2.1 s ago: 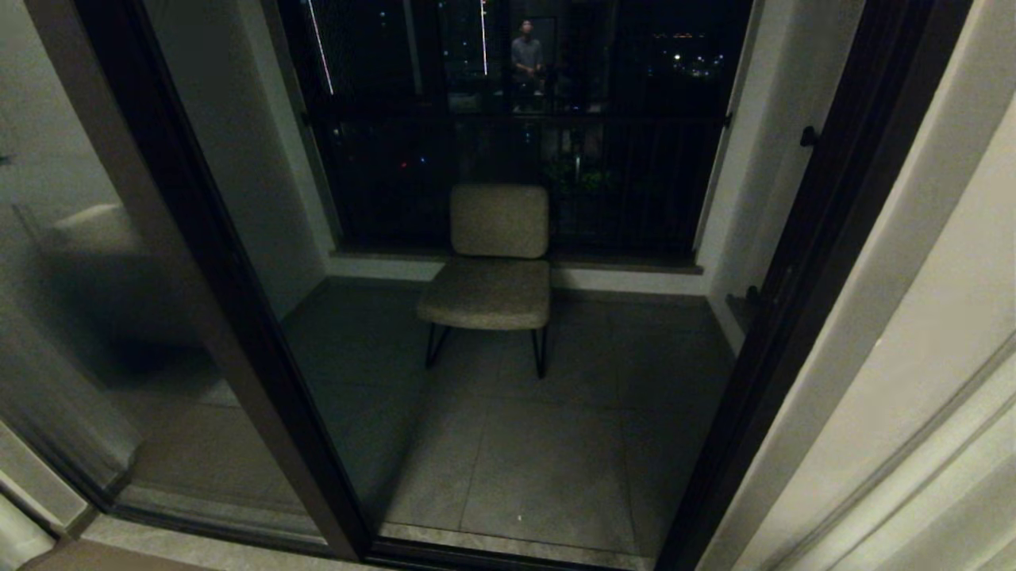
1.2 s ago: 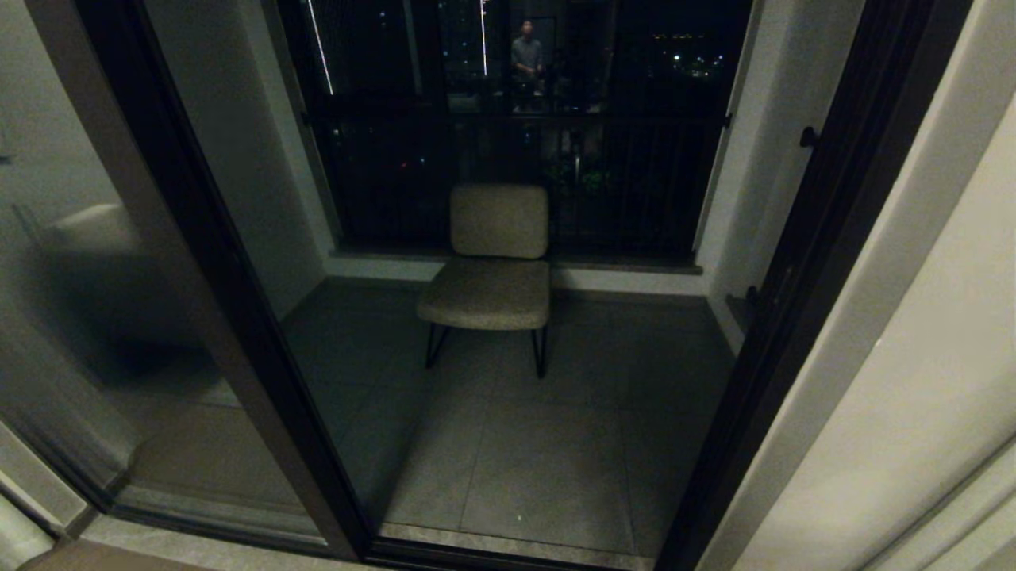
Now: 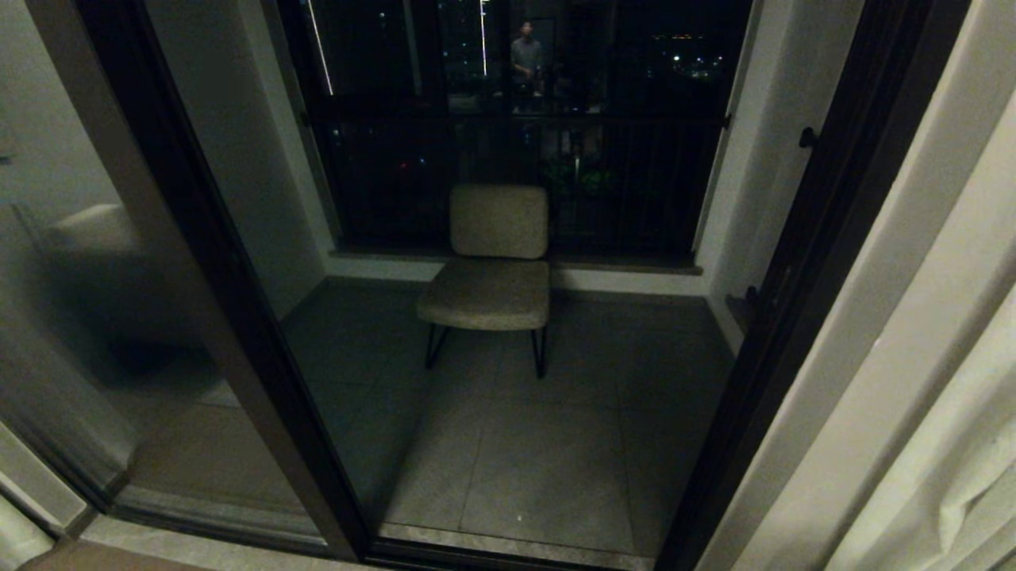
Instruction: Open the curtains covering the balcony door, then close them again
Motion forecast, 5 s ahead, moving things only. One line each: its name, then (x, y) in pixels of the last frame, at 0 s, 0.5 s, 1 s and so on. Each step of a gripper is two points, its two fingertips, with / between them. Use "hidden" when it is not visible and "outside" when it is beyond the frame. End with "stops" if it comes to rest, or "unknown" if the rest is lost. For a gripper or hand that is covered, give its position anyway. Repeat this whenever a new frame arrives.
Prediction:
white curtain: (952, 473) (954, 449) (954, 462) (945, 455) (938, 446) (935, 443) stops

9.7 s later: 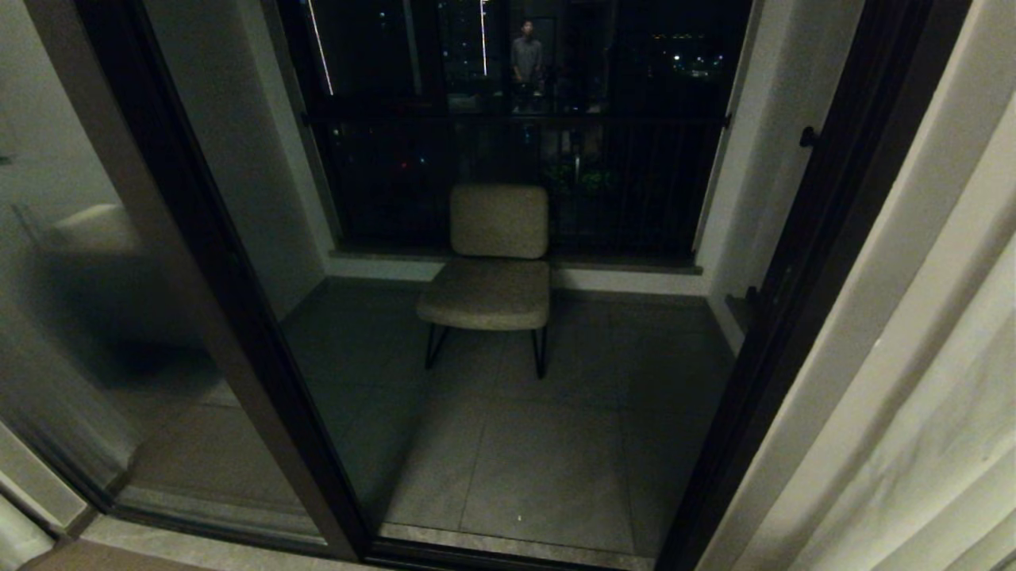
white curtain: (932, 441) (932, 441) (935, 448) (938, 455) (940, 460) (940, 462) (940, 462) (939, 456) (938, 450) (953, 484) (955, 490)

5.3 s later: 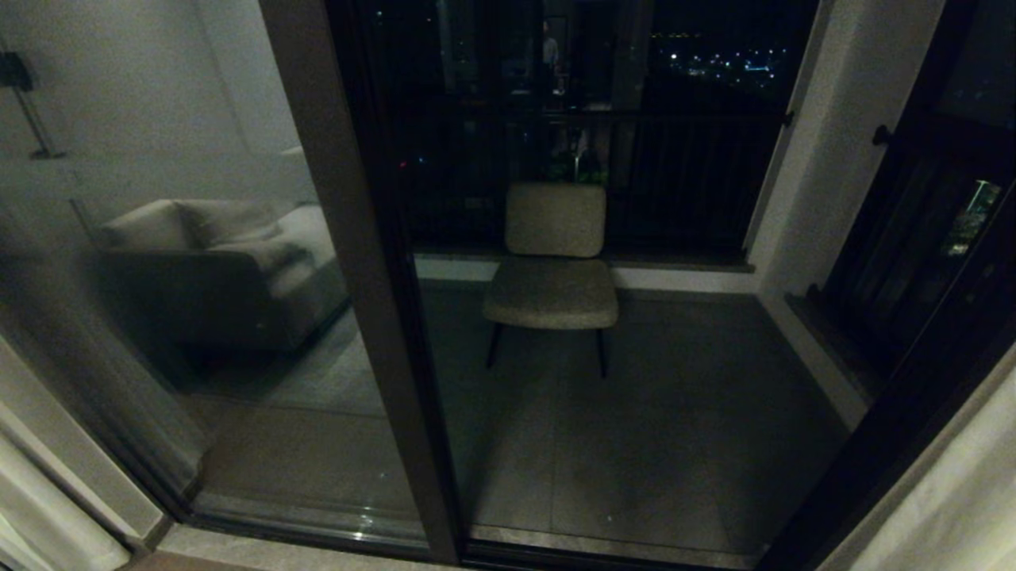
white curtain: (948, 479) (964, 512) (972, 517) (955, 491) (943, 489) (945, 494) (946, 496) (949, 496) (953, 498) (958, 501) (946, 487)

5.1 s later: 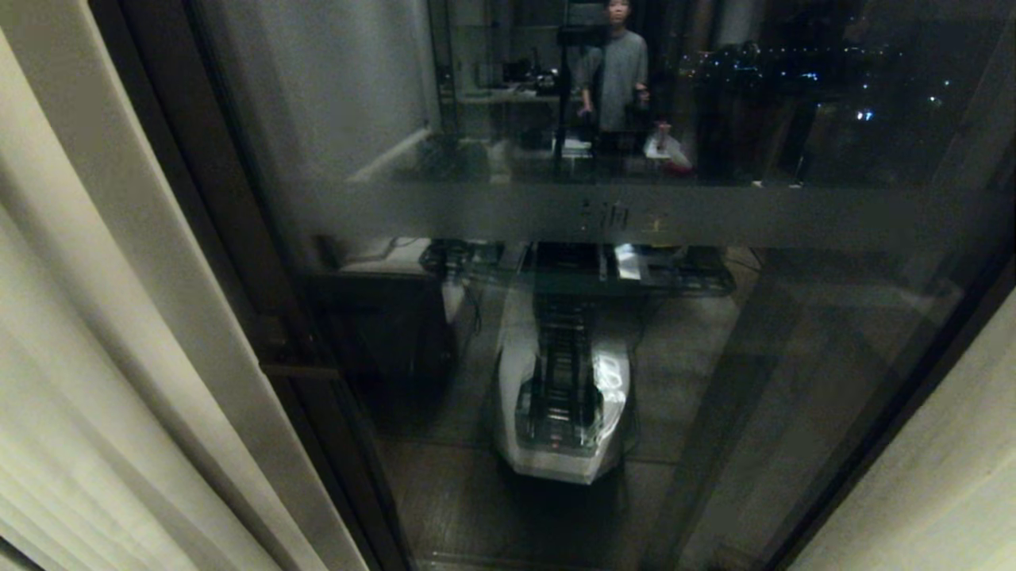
white curtain: (941, 482) (925, 435) (908, 406) (903, 420) (918, 454) (954, 501) (980, 530) (970, 520) stops
right gripper: outside outside outside (922, 194)/(935, 200) (952, 215)/(962, 224) outside outside outside outside outside outside

